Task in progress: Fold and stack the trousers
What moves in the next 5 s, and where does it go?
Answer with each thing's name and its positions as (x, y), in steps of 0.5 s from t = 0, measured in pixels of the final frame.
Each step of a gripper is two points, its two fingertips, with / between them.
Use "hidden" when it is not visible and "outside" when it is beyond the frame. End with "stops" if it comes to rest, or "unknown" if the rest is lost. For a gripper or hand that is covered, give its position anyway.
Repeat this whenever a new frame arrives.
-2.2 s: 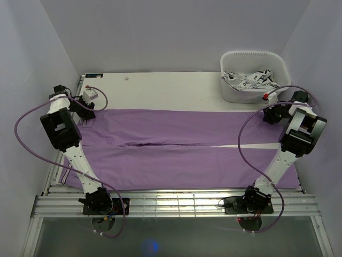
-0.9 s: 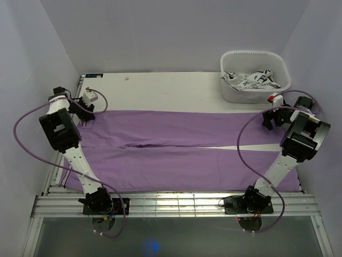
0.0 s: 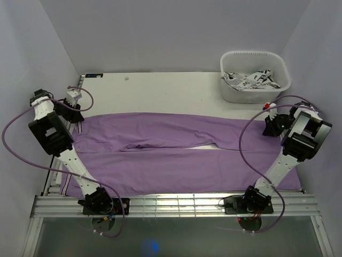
purple trousers: (176, 155) (175, 156) (175, 156) (176, 156) (177, 157) (176, 160) (175, 163) (172, 169) (171, 153) (171, 150) (170, 153)
robot's left gripper: (79, 114)/(84, 119) (80, 112)/(86, 118) (88, 120)/(89, 121) (90, 121)/(91, 122) (90, 120)/(91, 121) (84, 112)/(85, 113) (72, 145)/(73, 146) (81, 170)/(82, 170) (76, 136)/(77, 136) (67, 145)/(71, 147) (60, 136)/(72, 145)
robot's right gripper: (263, 134)/(263, 134) (266, 143)/(266, 143) (264, 149)/(272, 136) (264, 144)/(269, 132) (264, 136)/(264, 136) (276, 125)/(276, 125) (284, 155)/(284, 155) (275, 167)/(275, 167) (269, 150)/(269, 150) (279, 156)/(288, 142) (288, 143)/(297, 127)

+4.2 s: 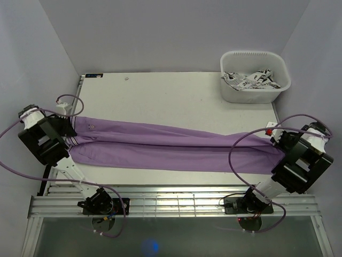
robot's left gripper: (75, 134)/(76, 134) (65, 147)/(76, 155) (65, 136)/(75, 143) (71, 142)/(80, 146) (72, 144)/(81, 148) (74, 143)/(82, 148) (75, 145)/(83, 149) stops
robot's right gripper: (273, 145)/(273, 145) (283, 157)/(292, 142) (267, 146)/(271, 131) (266, 151)/(268, 139) (271, 156)/(274, 142) (244, 143)/(243, 131) (235, 147)/(234, 140) (239, 148)/(239, 148) (245, 159)/(245, 159) (253, 182)/(250, 173) (265, 150)/(267, 140)

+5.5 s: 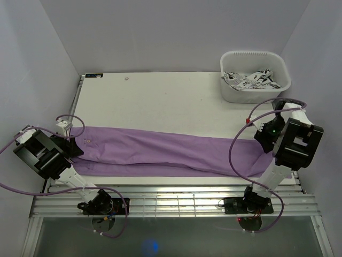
robot's left gripper: (75, 148)/(83, 152) (75, 148)/(84, 152) (75, 148)/(83, 152) (75, 148)/(84, 152) (76, 150)/(84, 153) (78, 155)/(81, 155) (77, 154)/(81, 155) (76, 153)/(82, 155) (76, 153)/(83, 155) (72, 144)/(80, 147) (74, 145)/(81, 148)
robot's right gripper: (265, 153)/(268, 145) (283, 162)/(283, 162) (292, 172)/(296, 164) (278, 164)/(283, 159) (279, 162)/(285, 156) (283, 156)/(283, 156) (279, 153)/(286, 143) (280, 155)/(289, 151) (270, 162)/(278, 161) (277, 163)/(286, 163) (271, 156)/(282, 158)

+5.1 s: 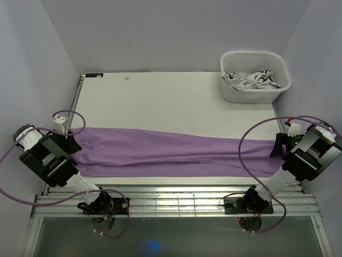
robot's left gripper: (74, 145)/(81, 148) (74, 146)/(82, 149) (71, 149)/(78, 155) (64, 148)/(71, 157) (65, 149)/(71, 160) (69, 154)/(74, 165) (71, 155)/(76, 166) (73, 158)/(79, 169) (75, 163)/(75, 163) (69, 145)/(69, 145) (75, 161)/(75, 161)
robot's right gripper: (270, 156)/(282, 157) (271, 155)/(280, 156) (275, 154)/(275, 154) (279, 155)/(279, 155) (281, 155)/(281, 155) (282, 151)/(282, 151) (283, 152)/(283, 152) (283, 152)/(283, 152) (285, 152)/(285, 152) (287, 153)/(287, 153) (285, 167)/(285, 167)

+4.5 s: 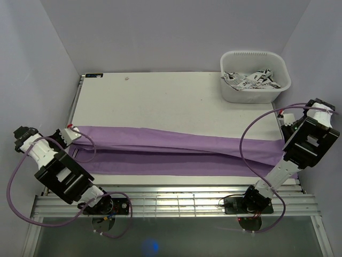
robot's left gripper: (68, 144)/(68, 144) (75, 162)/(75, 162) (63, 149)/(72, 163) (83, 141)/(91, 153) (95, 154)/(102, 157) (94, 154)/(101, 156) (92, 153)/(100, 156) (90, 152)/(98, 156) stops
robot's right gripper: (287, 152)/(287, 152) (285, 167)/(285, 167) (275, 159)/(285, 155) (271, 146)/(274, 145) (266, 161)/(273, 158) (285, 144)/(290, 142) (280, 150)/(285, 147) (280, 151)/(281, 151) (277, 154)/(281, 152) (281, 150)/(281, 150) (275, 150)/(282, 145)

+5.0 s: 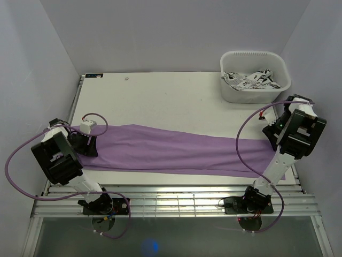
robot's left gripper: (89, 152)/(97, 155) (88, 151)/(96, 155) (88, 151)/(96, 155) (87, 151)/(96, 155) (87, 151)/(96, 154) (87, 151)/(96, 154) (87, 151)/(96, 154) (82, 137)/(93, 141) (94, 141)/(104, 143) (96, 131)/(105, 137) (111, 122)/(118, 125)
robot's right gripper: (275, 150)/(282, 145) (275, 163)/(279, 160) (272, 168)/(276, 162) (277, 174)/(280, 167) (279, 173)/(279, 173) (282, 169)/(282, 168) (282, 183)/(282, 183) (288, 174)/(288, 174) (273, 147)/(280, 139) (193, 122)/(194, 120) (147, 129)/(148, 124)

